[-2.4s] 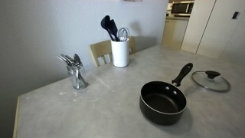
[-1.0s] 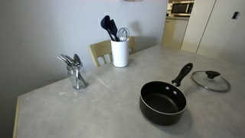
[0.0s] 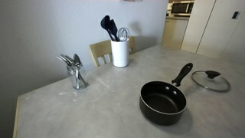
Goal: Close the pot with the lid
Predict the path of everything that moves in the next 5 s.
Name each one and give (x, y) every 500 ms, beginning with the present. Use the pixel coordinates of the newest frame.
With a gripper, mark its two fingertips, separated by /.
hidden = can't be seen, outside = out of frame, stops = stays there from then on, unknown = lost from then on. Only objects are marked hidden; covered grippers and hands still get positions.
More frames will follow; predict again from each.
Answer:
gripper: outside outside outside (238, 54)/outside (226, 65)/(235, 72) (222, 64)/(230, 72) (212, 70)/(217, 79) (205, 70)/(209, 79) (205, 70)/(208, 78) (208, 70)/(210, 78) (209, 71)/(214, 78)

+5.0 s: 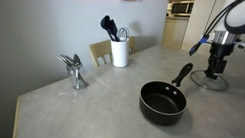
glass lid with black knob: (209, 80) (209, 80) (209, 80) (208, 78) (207, 75) (207, 71) (205, 64) (204, 61) (198, 63) (184, 65) (168, 73)
gripper: (209, 71)/(214, 78) (207, 69)/(213, 77) (209, 69)/(214, 77) (211, 73)/(213, 77) (210, 73)/(213, 76) (209, 65)/(211, 68) (208, 56)/(210, 60) (207, 54)/(209, 57) (201, 56)/(204, 59) (188, 56)/(190, 60) (167, 66)/(168, 72)

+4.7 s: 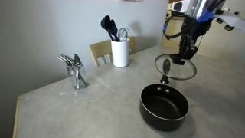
glass lid with black knob: (176, 67) (162, 78) (153, 84) (151, 85) (151, 87) (153, 89) (156, 92) (161, 98) (171, 101) (172, 100) (169, 101)
gripper: (179, 59)/(180, 64) (161, 72)/(161, 79) (156, 75)/(157, 81) (155, 76)/(154, 83) (155, 79)/(155, 86) (156, 80)/(156, 87) (160, 82)/(160, 89) (163, 88)/(163, 96) (174, 91)/(175, 99) (176, 89)/(176, 97) (174, 89)/(174, 97)

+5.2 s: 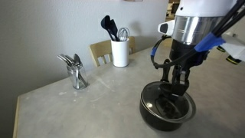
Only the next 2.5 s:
gripper: (173, 90)/(173, 98) (169, 90)/(168, 97) (169, 88)/(169, 95) (169, 91)/(169, 98) (170, 90)/(170, 101) (175, 74)/(175, 92)

